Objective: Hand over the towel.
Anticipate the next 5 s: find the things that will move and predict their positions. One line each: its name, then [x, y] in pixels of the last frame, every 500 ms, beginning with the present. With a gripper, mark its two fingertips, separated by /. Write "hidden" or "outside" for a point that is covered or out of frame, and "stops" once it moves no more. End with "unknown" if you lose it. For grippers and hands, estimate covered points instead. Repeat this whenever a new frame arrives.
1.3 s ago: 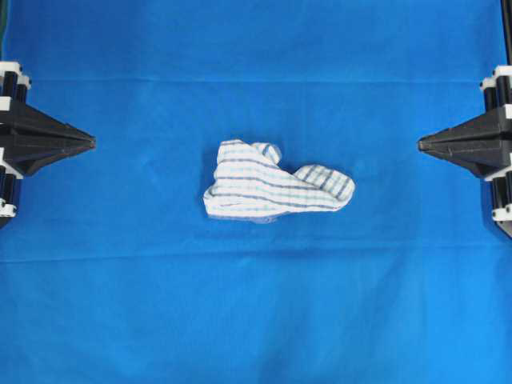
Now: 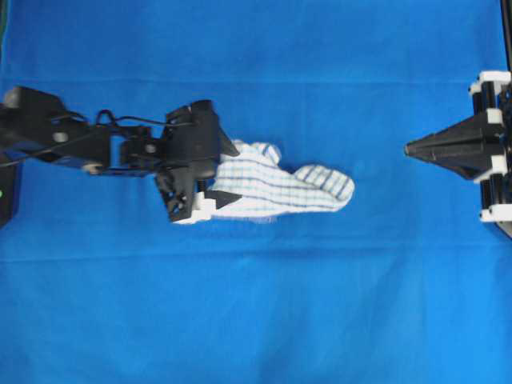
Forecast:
white towel with blue stripes: [270, 185] [271, 184] [271, 175] [261, 143] [248, 142] [246, 142] [229, 138] [230, 138] [231, 137] [230, 133] [236, 134]
left gripper: [239, 153]/[242, 197] [242, 162]/[246, 200] [240, 157]/[245, 179] [230, 119]/[238, 149] [218, 116]/[226, 148] [218, 117]/[226, 149] [218, 119]/[225, 150] [219, 119]/[226, 151] [222, 118]/[228, 153] [195, 107]/[194, 163] [150, 100]/[148, 162]
right gripper: [405, 147]/[405, 152] [401, 147]/[401, 152] [400, 145]/[400, 150] [398, 145]/[398, 149] [383, 147]/[383, 152] [305, 117]/[304, 163] [245, 108]/[243, 168] [242, 119]/[241, 155] [240, 128]/[240, 145] [241, 127]/[241, 143] [247, 128]/[247, 144]

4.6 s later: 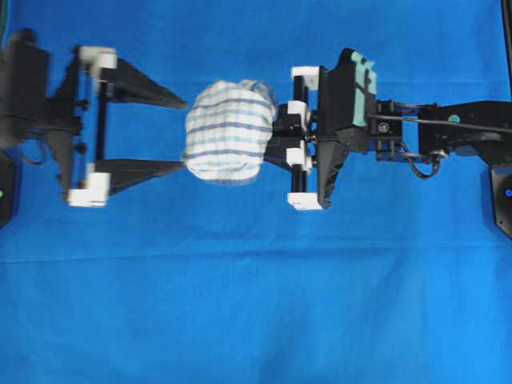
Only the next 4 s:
white towel with blue stripes: [230, 132] [238, 134] [230, 164] [230, 176] [229, 173] stops
left gripper: [187, 105]/[185, 165] [140, 99]/[138, 162] [144, 101]/[142, 163] [145, 103]/[142, 164] [146, 104]/[143, 165] [146, 105]/[143, 165] [146, 105]/[143, 165] [132, 102]/[129, 162] [69, 109]/[66, 168]
right gripper: [242, 126]/[242, 142] [249, 129]/[248, 145] [239, 157]/[237, 170] [242, 166]/[239, 178] [242, 152]/[239, 192] [257, 132]/[254, 169] [291, 103]/[289, 148] [299, 106]/[298, 150] [400, 108]/[400, 154]

